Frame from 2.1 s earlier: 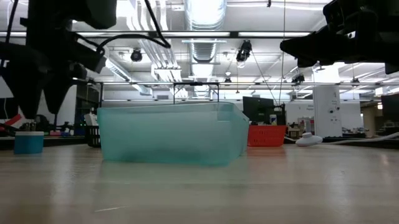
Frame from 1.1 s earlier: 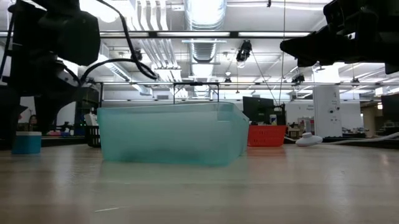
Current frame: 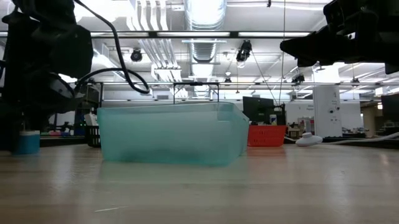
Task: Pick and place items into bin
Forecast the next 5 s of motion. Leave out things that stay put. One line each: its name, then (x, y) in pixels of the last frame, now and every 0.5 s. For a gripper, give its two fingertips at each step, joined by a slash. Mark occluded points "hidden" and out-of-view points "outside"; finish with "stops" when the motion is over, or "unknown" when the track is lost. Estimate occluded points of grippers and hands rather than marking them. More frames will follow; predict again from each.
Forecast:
blue plug adapter: (26, 141) (33, 139) (98, 96) (123, 66) (148, 36) (171, 13) (185, 15) (189, 13) (203, 34) (220, 61) (237, 88)
robot's left gripper: (31, 139)/(12, 145) (35, 137)/(24, 142) (100, 102)/(95, 101) (150, 30)/(147, 22) (160, 30)/(161, 23) (172, 26)/(173, 17) (187, 28)/(189, 19) (191, 22)/(193, 12) (191, 24)/(193, 7) (169, 15)/outside (164, 24)/(162, 2)
robot's right gripper: (279, 46)/(278, 47) (279, 46)/(278, 47) (283, 42)/(281, 42) (264, 19)/(263, 16) (203, 31)/(200, 14) (189, 23)/(188, 4) (190, 20)/(188, 2) (190, 17)/(189, 2) (190, 20)/(190, 10) (199, 44)/(200, 38) (229, 86)/(231, 85)

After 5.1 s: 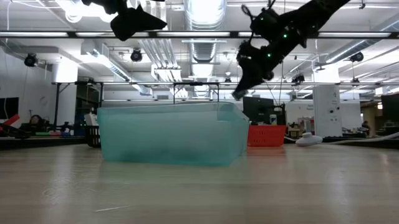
blue plug adapter: (240, 94) (251, 108) (257, 117) hidden hidden hidden hidden hidden hidden hidden hidden
robot's left gripper: (164, 25)/(163, 3) (163, 30)/(162, 9) (160, 36)/(159, 14) (153, 41)/(151, 17) (125, 58)/(124, 31) outside outside outside outside outside outside
robot's right gripper: (235, 90)/(238, 90) (251, 114)/(255, 114) (250, 113)/(256, 114) (229, 93)/(234, 96) (214, 46)/(209, 52) (223, 52)/(215, 57) (220, 47)/(212, 50) stops

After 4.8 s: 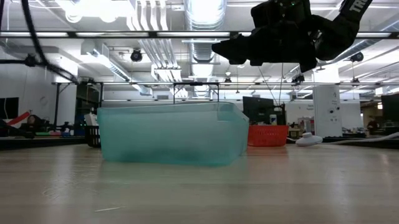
red plug adapter: hidden (57, 16) (118, 44) (153, 33) (183, 24) (190, 25) (190, 26) (191, 23) (191, 22) (194, 36) (214, 36)
robot's left gripper: outside (71, 24)/(55, 4) (125, 47)/(120, 38) (165, 37)/(163, 28) (185, 30)/(184, 20) (191, 33)/(191, 23) (192, 30)/(190, 19) (193, 26)/(191, 14) (193, 30)/(191, 16) (170, 44)/(161, 22) (144, 42)/(132, 33)
robot's right gripper: (219, 45)/(211, 47) (220, 44)/(211, 47) (221, 30)/(212, 16) (199, 30)/(193, 7) (192, 31)/(186, 8) (191, 29)/(187, 11) (191, 27)/(188, 15) (191, 36)/(187, 18) (190, 31)/(187, 22) (193, 41)/(190, 34) (212, 40)/(210, 37)

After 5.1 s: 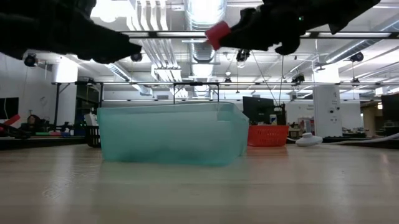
red plug adapter: (219, 35) (223, 55) (231, 65) (238, 84) (244, 103) (251, 111) (258, 114) hidden hidden hidden hidden
robot's left gripper: (141, 47)/(129, 39) (139, 62)/(136, 67) (139, 57)/(136, 62) (139, 57)/(136, 61) (139, 57)/(136, 62) (138, 59)/(136, 64) stops
robot's right gripper: (218, 42)/(215, 40) (222, 57)/(223, 58) (229, 67)/(232, 69) (239, 82)/(244, 84) (243, 103)/(248, 103) (250, 112)/(255, 112) (257, 116)/(263, 117) (244, 113)/(251, 115) (194, 93)/(196, 95) (217, 74)/(216, 75) (282, 47)/(281, 47)

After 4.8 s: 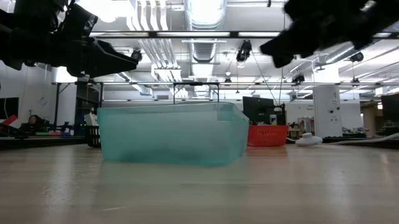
robot's left gripper: (138, 61)/(135, 65) (138, 61)/(135, 65) (138, 61)/(135, 65) (135, 77)/(130, 84) (130, 75)/(130, 76) (130, 73)/(130, 73) (111, 76)/(111, 76) (98, 63)/(98, 63) (99, 71)/(99, 71) stops
robot's right gripper: (257, 51)/(257, 51) (305, 38)/(304, 39) (313, 52)/(312, 53) (308, 64)/(308, 65) (308, 81)/(307, 81) (307, 92)/(307, 92) (302, 89)/(302, 89) (310, 57)/(309, 57) (309, 55)/(308, 56) (318, 54)/(317, 55) (322, 50)/(321, 50)

